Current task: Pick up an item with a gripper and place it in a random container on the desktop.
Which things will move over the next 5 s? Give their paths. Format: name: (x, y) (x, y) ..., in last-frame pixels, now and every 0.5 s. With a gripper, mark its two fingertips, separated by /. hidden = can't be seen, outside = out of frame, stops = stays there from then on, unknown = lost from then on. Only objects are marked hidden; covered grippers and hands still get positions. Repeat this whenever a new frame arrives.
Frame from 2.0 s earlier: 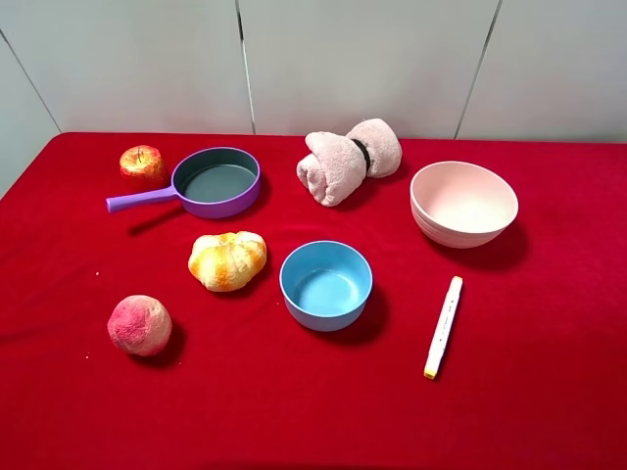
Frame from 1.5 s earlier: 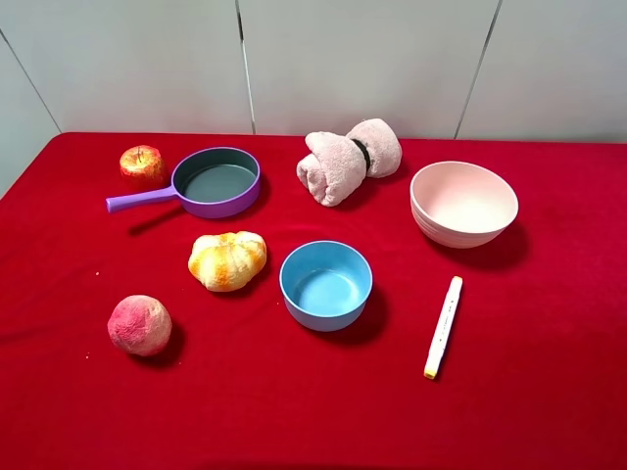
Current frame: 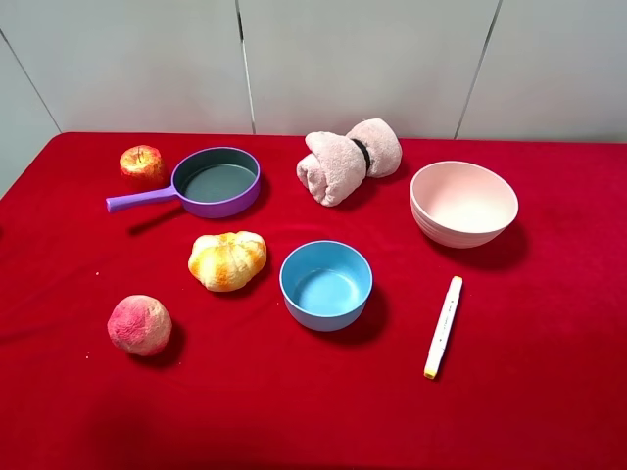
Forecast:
black robot gripper: outside outside (155, 225)/(165, 211) (199, 254)/(207, 239) (220, 279)/(225, 256) (229, 290)/(232, 257) (234, 294)/(236, 259) (233, 290)/(236, 260) (232, 286)/(235, 260) (228, 287)/(231, 264) (224, 290)/(227, 268)

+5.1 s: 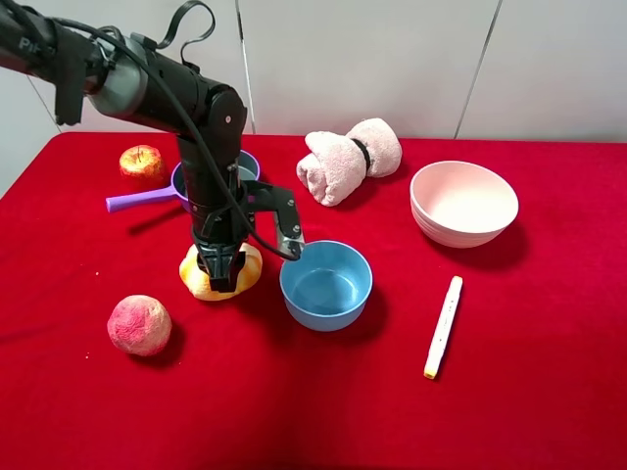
yellow croissant bread: (220, 270) (218, 244) (225, 203) (232, 174) (194, 151) (196, 160) (205, 163) (214, 166) (218, 171) (221, 176) (225, 181)
black robot gripper: (223, 291)/(226, 268) (218, 265)/(223, 244) (229, 224)/(232, 204) (238, 195)/(240, 176) (203, 169)/(207, 153) (206, 176)/(209, 160) (215, 178)/(218, 161) (224, 180)/(227, 163) (225, 178)/(228, 161) (224, 176)/(227, 158) (223, 174)/(226, 155)

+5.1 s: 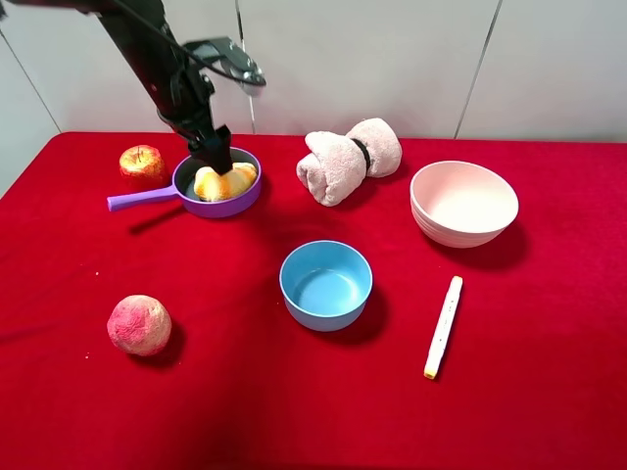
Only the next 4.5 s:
black robot gripper: (222, 173)/(226, 154) (192, 138)/(200, 125) (157, 115)/(168, 103) (103, 119)/(116, 103) (47, 138)/(64, 117) outside outside outside outside outside

